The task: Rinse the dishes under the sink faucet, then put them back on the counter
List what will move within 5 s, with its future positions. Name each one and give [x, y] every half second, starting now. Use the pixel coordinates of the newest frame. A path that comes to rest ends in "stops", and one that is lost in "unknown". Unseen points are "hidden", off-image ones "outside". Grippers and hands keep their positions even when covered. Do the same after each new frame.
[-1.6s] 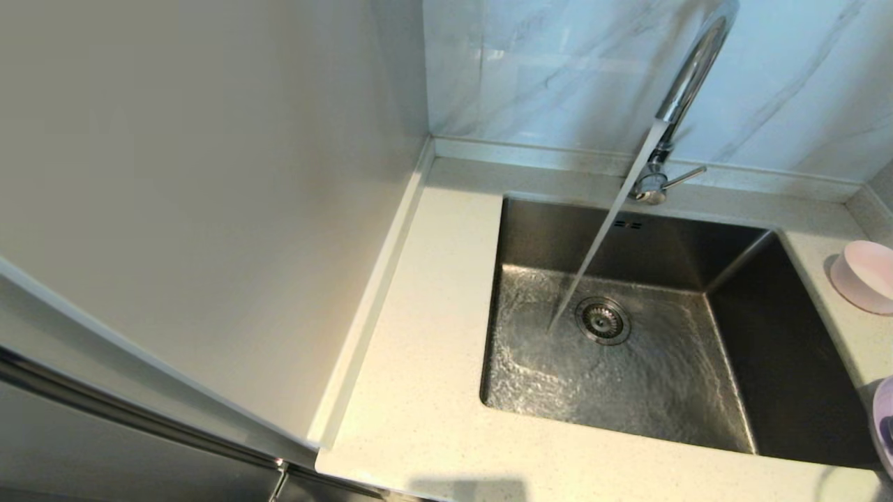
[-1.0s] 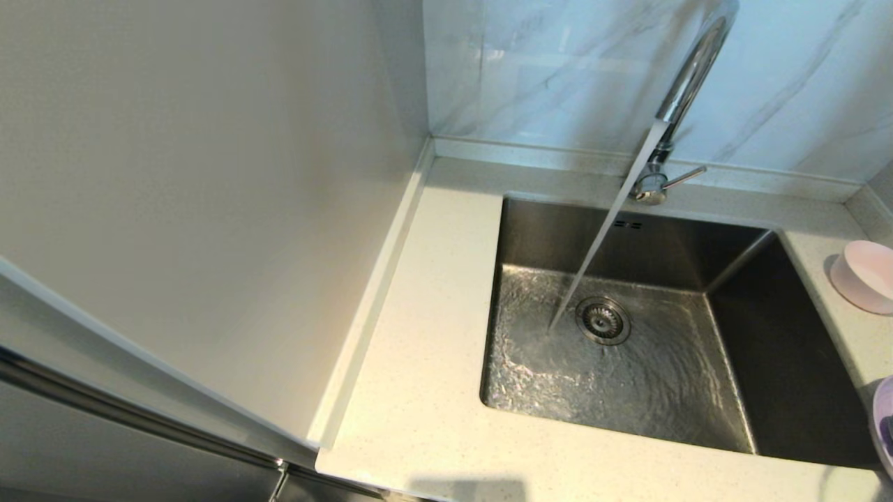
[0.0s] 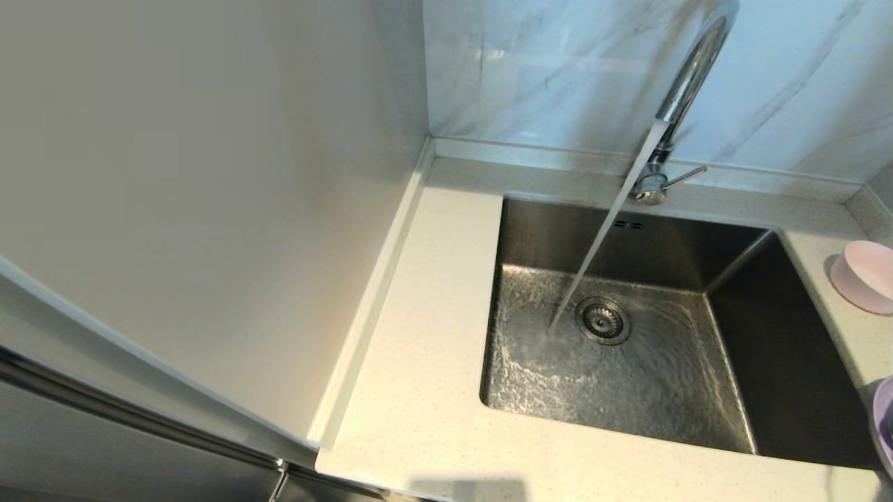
metal spoon: [889, 432] [889, 432] [889, 432] [889, 432] [889, 432] [890, 414] [889, 417] [874, 362] [828, 344] [792, 332] [751, 296]
robot's right gripper: outside outside outside outside outside outside outside outside [863, 372] [822, 342] [774, 305]

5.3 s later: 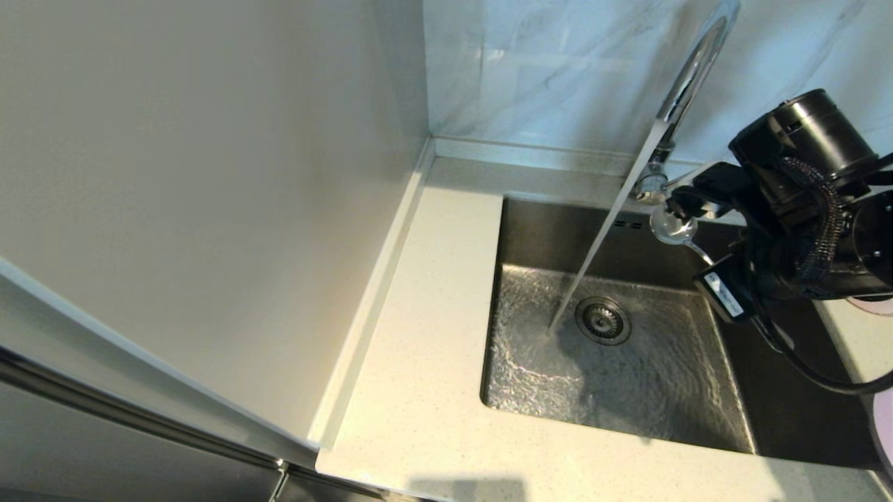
metal spoon: [717, 271] [690, 257] [675, 248] [674, 246] [702, 265] [738, 269] [774, 273] [816, 273] [859, 272] [883, 235] [886, 240]
robot's right gripper: [734, 278] [705, 266] [685, 252] [682, 252] [715, 270] [777, 250] [793, 274] [819, 297] [890, 294] outside outside

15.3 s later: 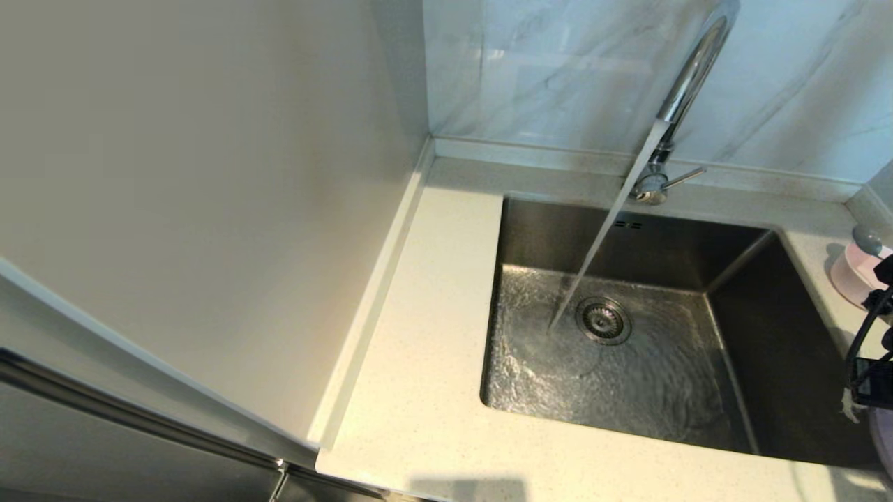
purple plate: [887, 424] hidden hidden hidden hidden hidden [825, 372] [744, 326] [664, 280] [624, 263] [617, 261]
robot's right gripper: outside outside outside outside outside outside outside [698, 295] [615, 228] [593, 220] [593, 219]

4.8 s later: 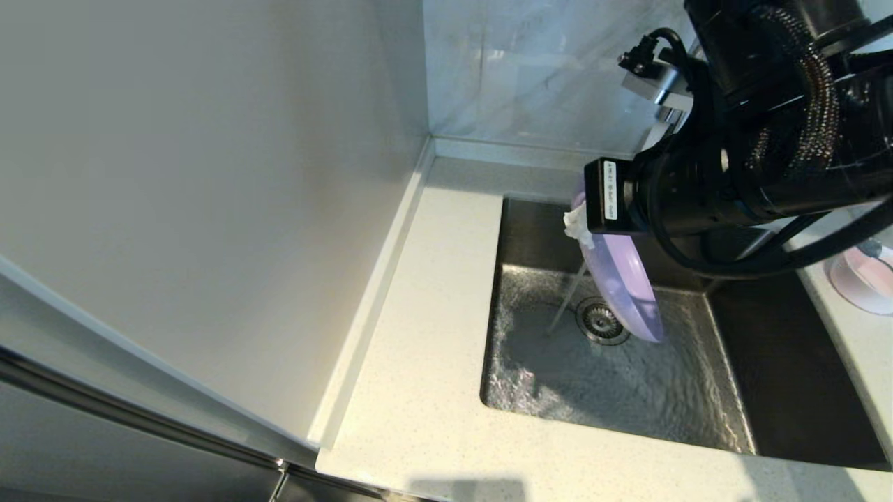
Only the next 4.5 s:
metal spoon: [885, 259] [885, 260] [885, 261] [885, 262] [885, 263] [885, 265] [885, 266] [885, 268] [883, 278] [882, 284]
purple plate: [617, 264] [617, 260] [619, 264] [602, 266] [671, 253] [772, 250] [769, 265] [711, 250] [672, 244] [660, 240]
robot's right gripper: [592, 219] [590, 220] [591, 224] [585, 231] [634, 169] [783, 171] [805, 160] [732, 149] [704, 166] [688, 156]

